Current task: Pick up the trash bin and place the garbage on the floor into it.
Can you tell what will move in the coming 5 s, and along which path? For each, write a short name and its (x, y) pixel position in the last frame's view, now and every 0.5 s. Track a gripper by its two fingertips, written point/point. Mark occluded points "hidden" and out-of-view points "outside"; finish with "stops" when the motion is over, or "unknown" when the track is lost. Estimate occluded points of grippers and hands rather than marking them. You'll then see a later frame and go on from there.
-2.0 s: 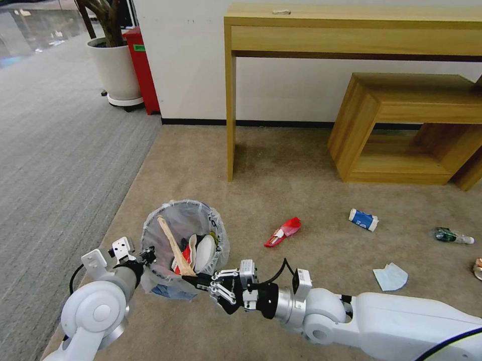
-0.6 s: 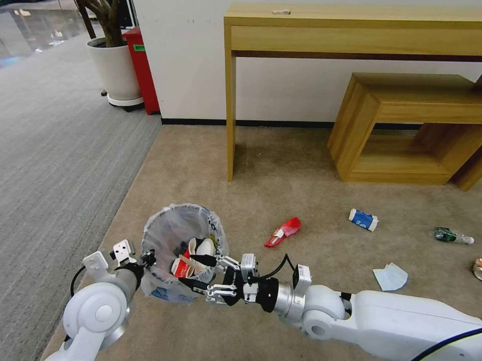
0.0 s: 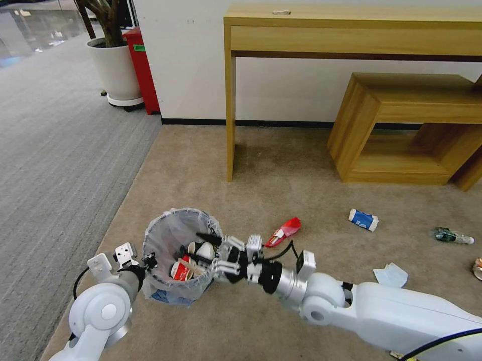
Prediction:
trash bin with plastic liner: (182, 256) (182, 258) (174, 256) (163, 258) (160, 260) (163, 261) stops
wooden utensil: (191, 267) (188, 268) (179, 267) (167, 268) (163, 271) (166, 271) stops
red snack wrapper: (284, 232) (284, 232) (284, 232) (284, 232) (284, 232) (284, 232) (284, 232) (284, 232) (284, 238) (287, 252) (289, 268)
robot's left gripper: (154, 255)/(154, 255) (152, 257)/(152, 257) (143, 256)/(143, 256) (128, 258)/(128, 258) (127, 259)/(127, 259) (131, 260)/(131, 260) stops
robot's right gripper: (201, 231)/(190, 250) (231, 193)/(216, 206) (286, 173)/(267, 180) (323, 191)/(298, 195) (348, 203)/(320, 206) (367, 209)/(336, 212) (370, 215)/(339, 218) (367, 217)/(338, 220) (364, 216)/(336, 219) stops

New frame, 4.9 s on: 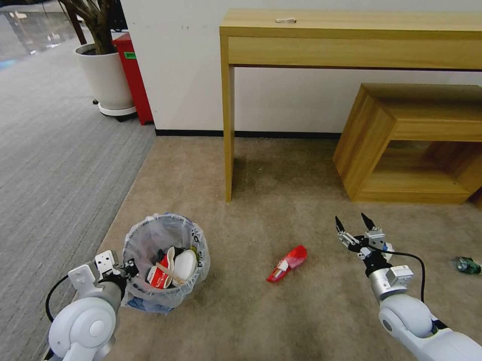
trash bin with plastic liner: (166, 262) (166, 262) (166, 263) (166, 265) (167, 266) (169, 268) (170, 270) (171, 271) (172, 270) stops
red snack wrapper: (288, 263) (294, 288) (296, 301) stops
robot's left gripper: (133, 261)/(133, 261) (134, 262)/(134, 262) (133, 263)/(133, 263) (133, 264)/(133, 264) (134, 265)/(134, 265) (136, 267)/(136, 267) (138, 270)/(138, 270) (139, 272)/(139, 272) (140, 271)/(140, 271) stops
robot's right gripper: (362, 215)/(336, 218) (362, 217)/(336, 221) (355, 226)/(325, 232) (349, 232)/(322, 242) (344, 230)/(322, 253) (337, 223)/(329, 256) (307, 231)/(309, 263) (299, 257)/(307, 288) (312, 263)/(320, 294) (309, 268)/(316, 299) (297, 273)/(303, 303)

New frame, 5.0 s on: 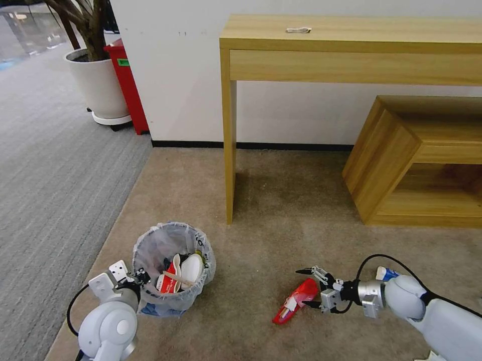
robot's right gripper: (297, 273)/(303, 303) (286, 279)/(292, 308) (283, 285)/(290, 314) (290, 285)/(298, 314) (291, 289)/(298, 317) (292, 291)/(300, 318) (293, 289)/(300, 315) (296, 282)/(302, 307) (295, 282)/(301, 305) (294, 283)/(297, 296) (295, 290)/(295, 290)

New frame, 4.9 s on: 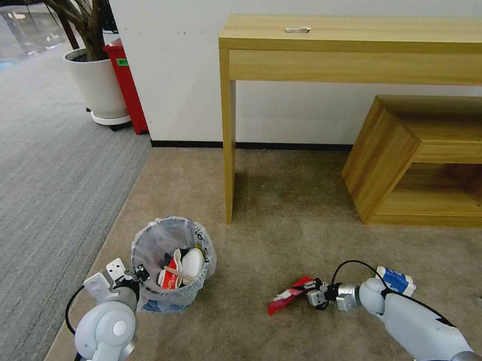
trash bin with plastic liner: (174, 264) (174, 265) (177, 267) (182, 269) (187, 271) (191, 272) (192, 270) (190, 265) (187, 259) (187, 256) (188, 254)
wooden utensil: (178, 273) (179, 274) (181, 276) (186, 279) (190, 281) (194, 281) (196, 280) (195, 275) (193, 270) (194, 267) (195, 265)
red snack wrapper: (291, 295) (293, 287) (294, 272) (287, 247) (267, 232) (236, 225) (199, 217) (183, 222) (172, 231) (165, 239) (162, 245)
robot's left gripper: (142, 267)/(143, 267) (143, 267)/(143, 267) (147, 269)/(147, 269) (151, 271)/(151, 271) (157, 272)/(157, 272) (160, 272)/(160, 272) (162, 272)/(162, 272) (162, 270)/(162, 270) (157, 262)/(157, 262) (155, 255)/(155, 255) (157, 254)/(157, 254)
robot's right gripper: (295, 289)/(295, 291) (295, 288)/(295, 288) (300, 271)/(300, 271) (290, 243)/(290, 244) (269, 232)/(269, 232) (232, 218)/(232, 218) (198, 219)/(198, 219) (174, 238)/(174, 238) (172, 242)/(172, 242) (172, 242)/(172, 243) (167, 247)/(166, 247)

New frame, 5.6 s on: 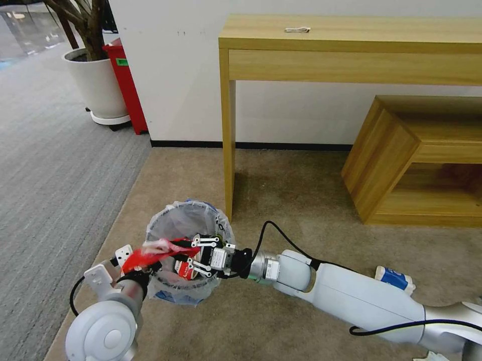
red snack wrapper: (157, 253) (169, 253) (170, 253) (168, 256) (168, 256) (169, 256) (172, 255) stops
robot's right gripper: (169, 243)/(166, 254) (175, 231)/(166, 266) (182, 224)/(171, 263) (205, 193)/(188, 228) (278, 160)/(249, 182) (371, 171)/(335, 179) (391, 179)/(352, 184) (406, 191)/(365, 196) (406, 193)/(365, 197) stops

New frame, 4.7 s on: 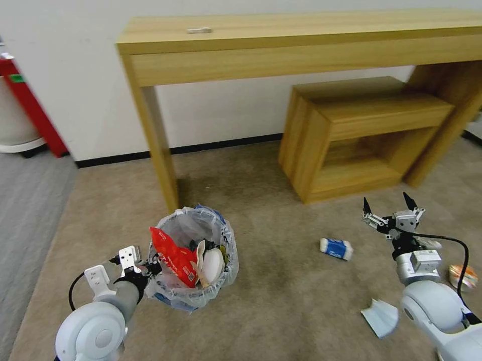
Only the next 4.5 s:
trash bin with plastic liner: (192, 258) (191, 258) (190, 257) (186, 255) (183, 255) (184, 258) (185, 259) stops
wooden utensil: (199, 272) (198, 272) (197, 272) (193, 270) (190, 270) (191, 272) (191, 274) stops
red snack wrapper: (175, 256) (173, 256) (172, 256) (167, 255) (164, 255) (165, 257) (166, 259) stops
robot's left gripper: (161, 255)/(161, 255) (161, 255)/(161, 255) (160, 255)/(160, 255) (152, 252)/(152, 252) (151, 253)/(151, 253) (154, 256)/(154, 256) (153, 258)/(153, 258) stops
robot's right gripper: (405, 194)/(364, 199) (404, 195)/(364, 200) (401, 198)/(362, 203) (387, 197)/(350, 202) (389, 202)/(352, 207) (382, 215)/(354, 238) (371, 244)/(359, 277) (374, 282)/(371, 318) (386, 316)/(387, 354) (374, 315)/(373, 350)

